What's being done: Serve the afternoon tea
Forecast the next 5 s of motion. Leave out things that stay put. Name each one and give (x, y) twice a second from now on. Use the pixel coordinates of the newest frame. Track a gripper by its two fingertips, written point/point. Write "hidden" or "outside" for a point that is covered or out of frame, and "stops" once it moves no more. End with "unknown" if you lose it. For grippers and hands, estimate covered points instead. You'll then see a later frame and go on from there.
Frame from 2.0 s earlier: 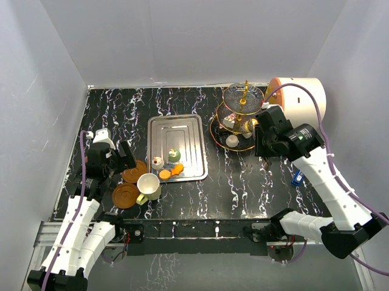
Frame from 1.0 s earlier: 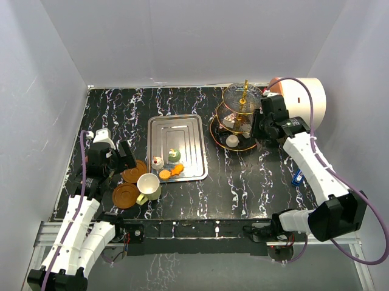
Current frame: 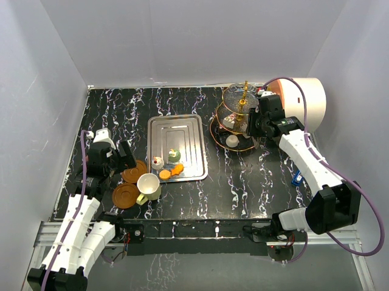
metal tongs: (251, 128) (251, 128) (252, 130) (254, 134) (254, 140) (253, 146) (245, 153) (238, 154) (220, 161) (201, 174) (196, 172)
robot's right gripper: (248, 131)/(253, 131) (247, 132)/(256, 133) (248, 132)/(258, 133) (252, 136)/(262, 137) (256, 145)/(266, 146) (253, 157)/(263, 158) (244, 163)/(252, 163) (237, 164)/(245, 163) (223, 171)/(230, 169) (202, 183)/(210, 178) (199, 181)/(208, 177)

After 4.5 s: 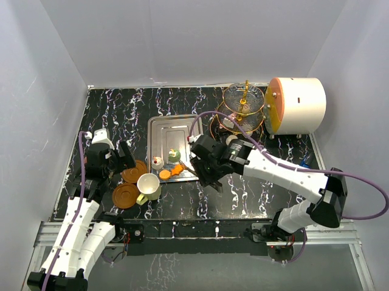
metal tongs: (199, 175) (196, 172) (192, 170) (189, 168) (187, 167) (185, 166) (194, 166) (192, 165) (190, 164) (189, 163) (187, 162)
robot's left gripper: (110, 162)/(132, 156) (110, 162)/(132, 156) (101, 162)/(123, 152) (101, 158)/(124, 150) (107, 159)/(130, 153) stops
robot's right gripper: (202, 183)/(210, 178) (199, 181)/(207, 177) (195, 179)/(203, 174) (188, 175)/(196, 169) (186, 175)/(194, 169) (186, 172)/(193, 167) (199, 174)/(206, 168) (195, 172)/(204, 167) (190, 173)/(199, 169) (193, 170)/(200, 166) (190, 169)/(200, 164)

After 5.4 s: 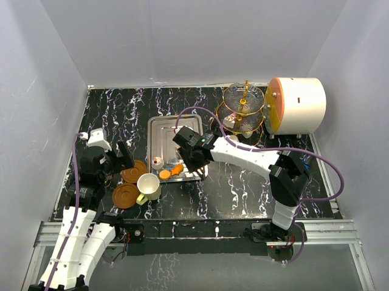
metal tongs: (189, 161) (194, 153) (232, 150) (249, 146) (255, 140) (256, 136) (255, 135) (255, 134) (253, 140) (250, 140) (245, 137)
green cake: (181, 152) (184, 138) (222, 129) (243, 126) (249, 122) (251, 120) (250, 119) (249, 118) (249, 120) (248, 121) (246, 123)
robot's right gripper: (192, 170)/(198, 167) (197, 162)/(204, 159) (231, 159)/(239, 157) (247, 155)/(256, 154) (255, 146)/(264, 146) (254, 142)/(262, 141) (254, 140)/(264, 140) (253, 141)/(264, 140) (250, 148)/(261, 148) (246, 149)/(253, 149) (241, 146)/(247, 146)

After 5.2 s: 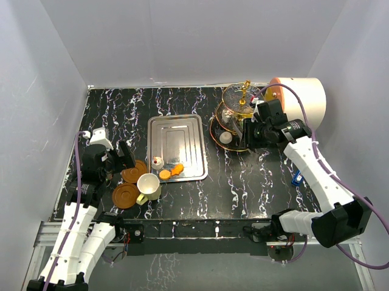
metal tongs: (244, 137) (234, 139) (225, 142) (204, 153) (178, 167) (173, 169) (176, 166) (178, 164) stops
white cake with cherry: (157, 162) (157, 162) (157, 162) (157, 162) (157, 162) (157, 162) (160, 158) (163, 154) (164, 151) stops
robot's right gripper: (241, 145)/(247, 145) (243, 146)/(250, 146) (231, 150)/(238, 149) (206, 164)/(214, 161) (181, 176)/(189, 171) (176, 176)/(183, 170) (177, 178)/(184, 171) (183, 171)/(190, 165) (182, 170)/(189, 164) (178, 171)/(185, 165) (182, 170)/(187, 165)

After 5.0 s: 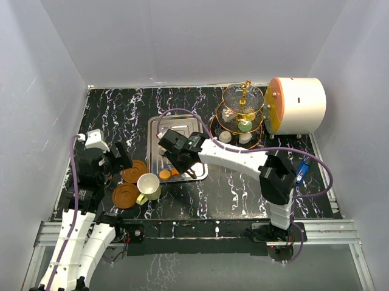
metal tongs: (177, 162) (181, 160) (177, 157) (172, 154) (176, 154) (187, 157) (205, 147) (228, 139) (237, 138) (239, 137) (241, 136)
white cake with cherry: (163, 150) (165, 148) hidden hidden hidden (178, 144) (193, 130) (217, 119) (227, 119) (230, 120) (232, 121)
robot's right gripper: (182, 170)/(187, 165) (189, 170)/(194, 166) (178, 167)/(185, 161) (175, 164)/(183, 158) (177, 162)/(182, 157) (191, 166)/(198, 161) (203, 155)/(210, 152) (230, 149)/(238, 146) (238, 145)/(246, 144) (241, 146)/(249, 145) (242, 145)/(250, 144)

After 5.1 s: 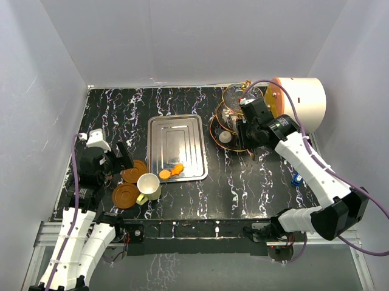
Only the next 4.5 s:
metal tongs: (241, 136) (242, 136) (244, 137) (246, 136) (246, 134) (247, 135) (248, 137) (244, 138) (239, 138) (234, 139)
robot's right gripper: (242, 145)/(249, 144) (242, 146)/(251, 144) (242, 146)/(252, 144) (243, 145)/(253, 143) (244, 142)/(252, 141) (245, 148)/(252, 147) (245, 147)/(252, 146) (245, 144)/(253, 143) (244, 145)/(252, 144) (234, 148)/(241, 147)

